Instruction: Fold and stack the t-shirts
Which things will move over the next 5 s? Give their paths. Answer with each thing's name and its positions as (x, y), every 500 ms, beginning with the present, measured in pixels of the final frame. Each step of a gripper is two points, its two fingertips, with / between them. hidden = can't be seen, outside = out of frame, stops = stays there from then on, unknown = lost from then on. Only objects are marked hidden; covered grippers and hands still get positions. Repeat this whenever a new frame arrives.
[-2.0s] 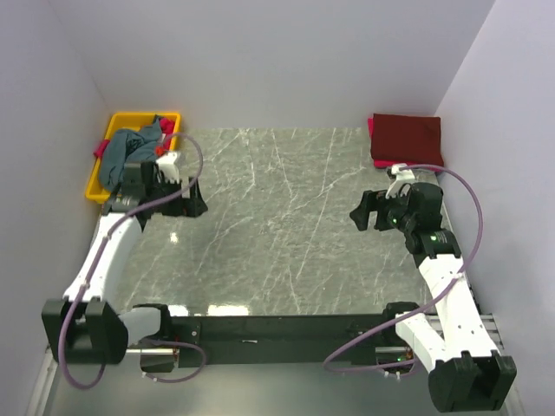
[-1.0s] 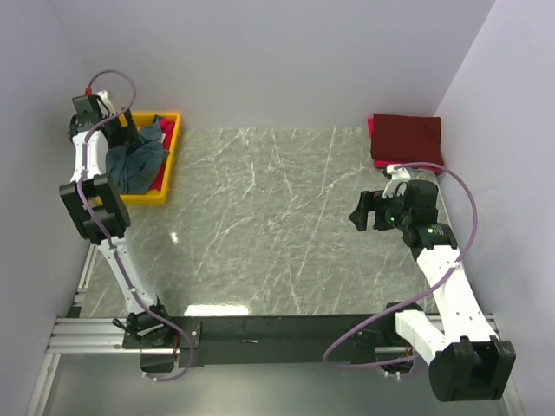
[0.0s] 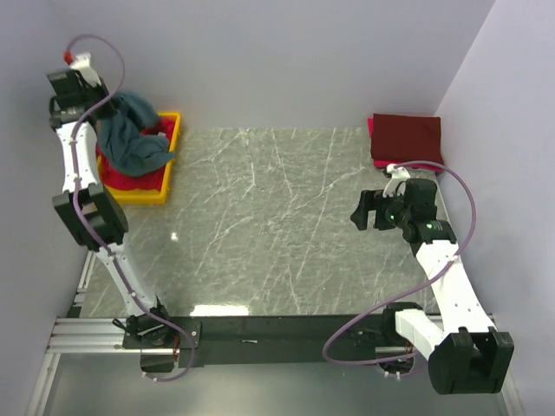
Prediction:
blue-gray t-shirt: (132, 139) (191, 104) (223, 146) (249, 208) (250, 210) (250, 210) (252, 209) (270, 205) (269, 205) (269, 214) (278, 229)
robot's left gripper: (118, 104)/(118, 104) (162, 49)/(162, 49) (217, 113)/(223, 116) (209, 177)/(225, 187) (219, 235)/(230, 249) (232, 234)/(240, 255) (229, 242)/(229, 242) (200, 216)/(200, 216) (192, 200)/(192, 200) (200, 221)/(200, 221) (214, 264)/(211, 282)
robot's right gripper: (352, 216)/(377, 214) (360, 211)/(385, 211) (361, 210)/(385, 211) (349, 215)/(371, 213) (310, 195)/(325, 191) (282, 199)/(296, 194) (294, 209)/(294, 209) (354, 195)/(354, 195) (376, 189)/(376, 189) (372, 199)/(372, 199) (361, 258)/(366, 252)

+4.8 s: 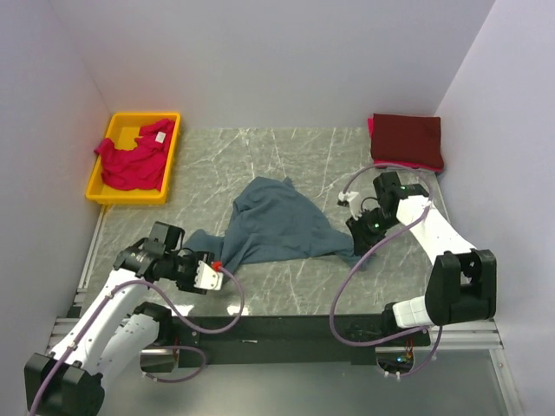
blue-gray t-shirt: (277, 228) (279, 232) (281, 233) (282, 234) (295, 219) (307, 176) (335, 182) (299, 204) (271, 215) (269, 215) (279, 205)
robot's left gripper: (213, 266)/(209, 283) (226, 243)/(228, 260) (245, 241)/(251, 251) (249, 249)/(250, 250) (241, 208)/(241, 208) (231, 156)/(231, 156) (214, 143)/(214, 143) (214, 153)/(214, 153) (161, 184)/(178, 181) (172, 206)/(184, 209) (176, 212)/(187, 218)
robot's right gripper: (356, 253)/(358, 251) (355, 247)/(363, 240) (348, 249)/(356, 245) (348, 256)/(352, 254) (364, 222)/(364, 222) (413, 136)/(413, 136) (512, 71)/(512, 71) (346, 86)/(346, 86) (317, 138)/(331, 128) (334, 209)/(338, 206) (345, 214)/(347, 212)

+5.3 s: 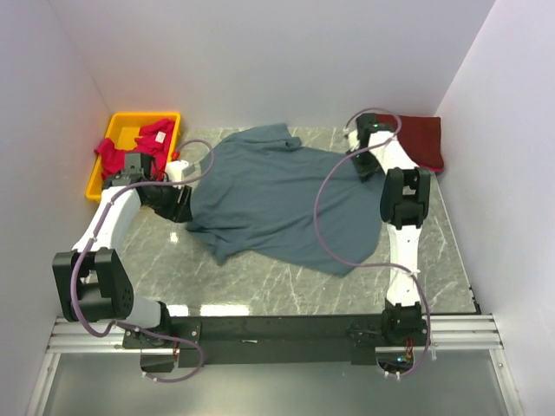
robot's left gripper: (182, 213)/(193, 219) (211, 225)/(220, 234) (217, 219)/(226, 227) (215, 224)/(224, 232) (214, 226)/(223, 233) (215, 223)/(224, 230) (214, 224)/(223, 231) (212, 224)/(220, 230) (216, 242)/(224, 253) (229, 251)/(235, 263) (237, 243)/(235, 261)
robot's right gripper: (363, 181)/(365, 180) (361, 195)/(369, 191) (367, 261)/(378, 260) (367, 244)/(367, 244) (337, 210)/(344, 210) (341, 210)/(349, 210) (339, 213)/(343, 213) (357, 214)/(357, 214) (386, 265)/(386, 265) stops

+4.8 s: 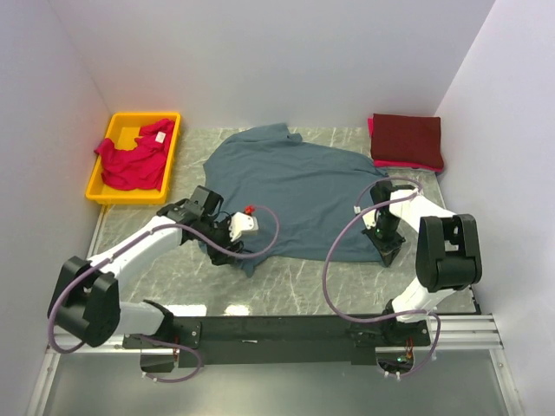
blue-gray t-shirt: (290, 198) (290, 199) (289, 201) (289, 209) (292, 216) (292, 217) (286, 223) (282, 227) (281, 227) (281, 227) (278, 223)
robot's left gripper: (233, 246)/(236, 262) (247, 251)/(241, 266) (231, 265)/(231, 265) (205, 284)/(205, 284) (218, 259)/(214, 270) (221, 220)/(223, 223) (203, 236)/(203, 236) (203, 205)/(206, 207) (227, 159)/(229, 159) (232, 158)/(234, 158) (206, 145)/(215, 143)
robot's right gripper: (388, 265)/(388, 265) (388, 264)/(388, 264) (390, 261)/(390, 261) (403, 267)/(403, 267) (399, 257)/(410, 250) (389, 243)/(391, 242) (382, 248)/(384, 246) (383, 231)/(385, 230) (370, 195)/(370, 195) (362, 186)/(362, 186) (359, 174)/(359, 174)

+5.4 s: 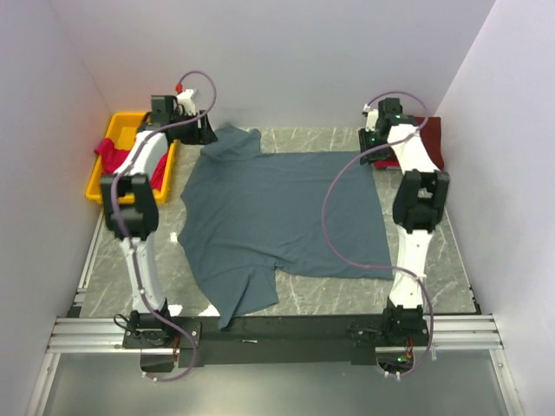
robot's left gripper: (204, 139)/(217, 139) (206, 184)/(215, 185) (204, 179)/(212, 180) (194, 176)/(207, 180) (192, 244)/(197, 254) (189, 257)/(194, 270) (187, 256)/(192, 270) (186, 254)/(192, 270) (186, 259)/(190, 275) (198, 272)/(198, 287) (198, 276)/(198, 276)
robot's right gripper: (361, 163)/(367, 163) (365, 195)/(367, 195) (362, 184)/(363, 184) (360, 173)/(374, 170) (379, 259)/(385, 253) (381, 266)/(386, 260) (379, 270)/(385, 263) (378, 276)/(385, 266) (383, 270)/(383, 270) stops

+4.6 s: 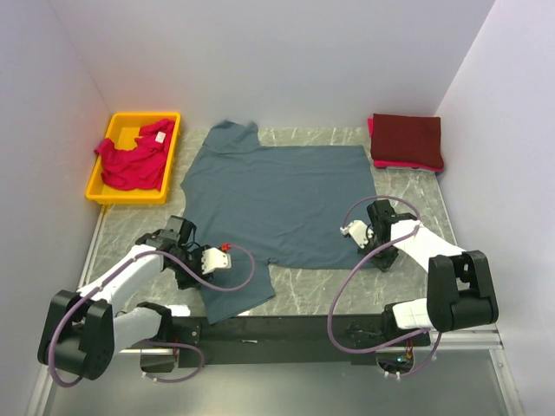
blue-gray t-shirt: (274, 214) (274, 214) (274, 205) (274, 198) (275, 193) stops
robot's left gripper: (198, 270)/(199, 285) (196, 276)/(196, 276) (186, 264)/(186, 264) (192, 225)/(192, 225) (196, 210)/(196, 210) (197, 207)/(197, 207) (198, 206)/(198, 206) (199, 206)/(199, 206) (184, 199)/(190, 206) (179, 231)/(186, 235) (183, 234)/(186, 235)
robot's right gripper: (383, 270)/(383, 270) (383, 267)/(383, 267) (392, 259)/(392, 259) (387, 227)/(387, 227) (383, 218)/(383, 218) (381, 213)/(381, 213) (380, 210)/(380, 210) (379, 207)/(379, 207) (383, 205)/(394, 198) (374, 239)/(385, 238) (378, 236)/(379, 236)

